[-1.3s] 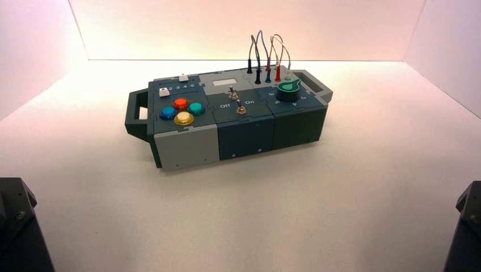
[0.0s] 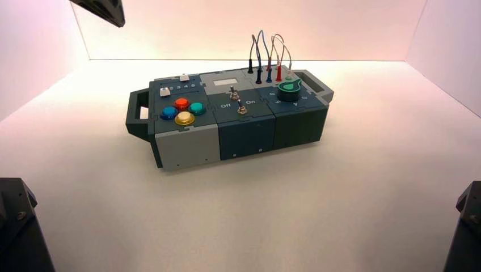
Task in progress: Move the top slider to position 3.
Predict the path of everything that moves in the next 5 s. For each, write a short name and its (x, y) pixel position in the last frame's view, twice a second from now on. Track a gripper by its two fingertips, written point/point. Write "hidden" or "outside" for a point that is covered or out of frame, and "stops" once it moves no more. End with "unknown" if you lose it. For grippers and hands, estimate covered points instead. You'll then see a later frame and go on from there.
robot's left gripper: (115, 18)/(115, 18) (155, 22)/(155, 22) (186, 48)/(186, 48) (195, 62)/(195, 62) (190, 69)/(190, 69) (188, 69)/(188, 69) (187, 70)/(187, 70) (185, 72)/(185, 72) (189, 63)/(189, 63) (183, 54)/(183, 54) (166, 52)/(166, 52)
robot's right gripper: outside (412, 6)/(412, 6) (412, 6)/(412, 6) stops

